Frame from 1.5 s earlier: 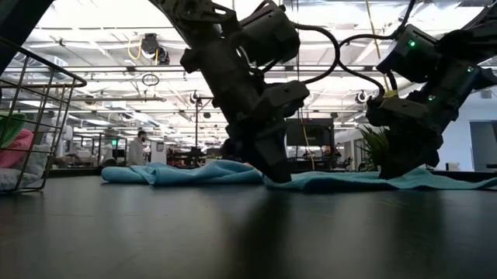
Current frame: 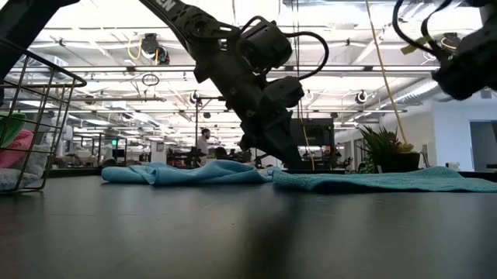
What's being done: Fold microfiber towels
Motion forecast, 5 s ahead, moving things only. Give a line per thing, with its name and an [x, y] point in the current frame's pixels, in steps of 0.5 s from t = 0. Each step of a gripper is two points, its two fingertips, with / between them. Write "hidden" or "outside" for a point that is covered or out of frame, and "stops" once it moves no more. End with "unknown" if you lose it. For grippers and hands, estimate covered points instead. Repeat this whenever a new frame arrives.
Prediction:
teal microfiber towel: [384, 181] [384, 181] [384, 181] [384, 181] [383, 180] [381, 178] [381, 177] [381, 177] [381, 176] [382, 176] [370, 169]
robot's left gripper: [298, 164]/[299, 163] [298, 163]/[299, 162] [298, 163]/[299, 162] [298, 163]/[299, 162] [298, 163]/[299, 162] [298, 163]/[299, 162] [307, 152]/[307, 152] [294, 162]/[293, 164] [306, 153]/[299, 165] [315, 167]/[306, 185] [312, 156]/[312, 157]
robot's right gripper: outside outside outside outside [495, 185]/[495, 185] [451, 147]/[451, 147] [437, 141]/[437, 141] [442, 138]/[442, 138] [441, 138]/[441, 138] [433, 130]/[433, 130] [431, 129]/[431, 129]

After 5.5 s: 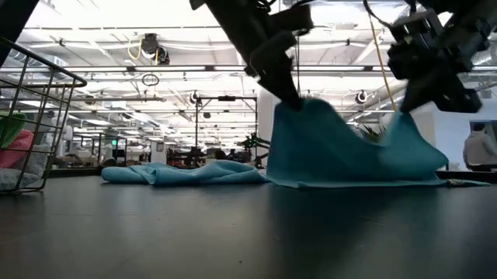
teal microfiber towel: [349, 153] [297, 116] [298, 122] [313, 127] [331, 135] [332, 147] [316, 158] [308, 162] [310, 164] [315, 168] [319, 170]
robot's left gripper: [298, 107]/[298, 107] [255, 60]/[256, 60] [246, 71]/[246, 71] [231, 96]/[231, 96] [211, 110]/[211, 109] [227, 122]/[227, 122] [234, 134]/[235, 134] [241, 130]/[244, 128] [239, 147]/[241, 145] [240, 144]/[244, 141] [248, 122]/[249, 121]
robot's right gripper: [403, 111]/[403, 111] [341, 54]/[341, 54] [361, 68]/[361, 68] [413, 57]/[413, 57] [482, 97]/[482, 97] [470, 116]/[470, 116] [418, 141]/[418, 141] [383, 142]/[383, 142] [393, 149]/[393, 149] [390, 150]/[390, 150] [386, 152]/[387, 152]

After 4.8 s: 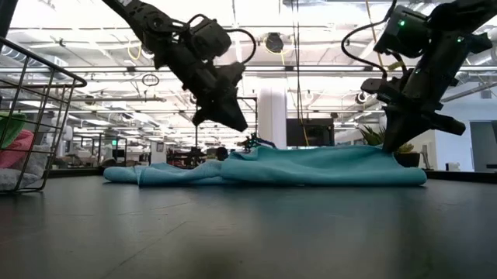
teal microfiber towel: [320, 169] [318, 172] [316, 175] [326, 176] [351, 178] [377, 181] [350, 180] [313, 178] [343, 181] [357, 184] [359, 184]
light blue microfiber towel: [193, 174] [193, 174] [193, 174] [196, 174] [209, 175] [226, 175] [213, 175] [194, 174] [194, 174] [191, 174] [190, 173]
robot's left gripper: [245, 129]/[247, 127] [250, 121]/[251, 120] [247, 121]/[247, 121] [247, 123]/[248, 122] [237, 130]/[238, 129] [221, 152]/[221, 152] [189, 185]/[189, 185] [190, 177]/[190, 177] [190, 177]/[190, 177] [172, 177]/[172, 177] [216, 126]/[216, 126]
robot's right gripper: [385, 151]/[385, 151] [375, 147]/[381, 150] [383, 144]/[387, 147] [382, 169]/[382, 169] outside outside outside [415, 156]/[415, 156] [402, 194]/[402, 194] [486, 191]/[486, 191] [476, 192]/[476, 192]

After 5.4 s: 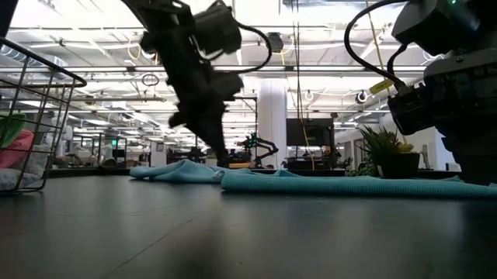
teal microfiber towel: [360, 184] [359, 184] [358, 184] [354, 184] [346, 184] [349, 184] [349, 184] [349, 184] [323, 184] [315, 184] [316, 184]
light blue microfiber towel: [189, 173] [174, 173] [159, 173] [152, 174] stops
robot's left gripper: [224, 153]/[224, 152] [201, 188]/[201, 188] [211, 129]/[211, 129] [245, 156]/[245, 156] [250, 166]/[250, 166] [239, 169]/[239, 169] [253, 143]/[253, 143] [246, 154]/[246, 154] [205, 189]/[205, 189] [210, 179]/[211, 179] [226, 172]/[226, 172]
robot's right gripper: [477, 193]/[477, 193] [477, 193]/[477, 193] [477, 193]/[477, 193] [437, 189]/[437, 189] [440, 189]/[440, 189] [443, 190]/[443, 190] [404, 149]/[404, 149] [355, 96]/[355, 96] [357, 96]/[357, 96] [404, 170]/[404, 170] [430, 187]/[430, 187]

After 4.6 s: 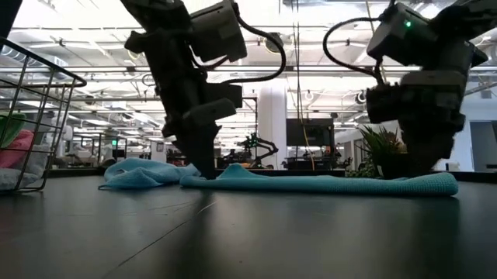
robot's left gripper: [212, 178]/[212, 178] [233, 169]/[233, 169] [237, 167]/[238, 167] [238, 180]/[238, 180] [260, 155]/[260, 155] [260, 118]/[260, 118] [236, 134]/[236, 134] [218, 163]/[218, 163] [234, 185]/[234, 185] [258, 157]/[258, 157] [269, 144]/[269, 144]
robot's right gripper: [412, 180]/[412, 180] [417, 179]/[417, 179] [369, 139]/[369, 139] [356, 139]/[356, 139] [355, 143]/[355, 143] [441, 187]/[441, 187] [412, 174]/[412, 174] [334, 96]/[334, 96] [322, 67]/[322, 67] [353, 123]/[353, 123] [391, 176]/[391, 176]

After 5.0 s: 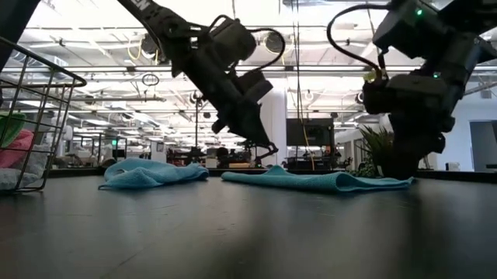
teal microfiber towel: [315, 181] [314, 182] [300, 182] [292, 181] stops
robot's left gripper: [269, 144]/[269, 144] [261, 151]/[261, 151] [249, 158]/[250, 158] [231, 136]/[232, 136] [233, 135]/[237, 133] [233, 134]/[239, 131] [232, 156]/[241, 151] [231, 162]/[243, 156] [238, 179]/[250, 173] [242, 177]/[254, 171] [255, 170]/[256, 170]
robot's right gripper: [391, 176]/[391, 176] [379, 192]/[379, 192] [317, 163]/[317, 163] [299, 125]/[299, 125] [285, 98]/[286, 103] [298, 129]/[299, 131] [293, 161]/[296, 162] [294, 166]/[300, 168] [300, 180]/[307, 182] [294, 179]/[300, 181] [298, 180]/[298, 181]

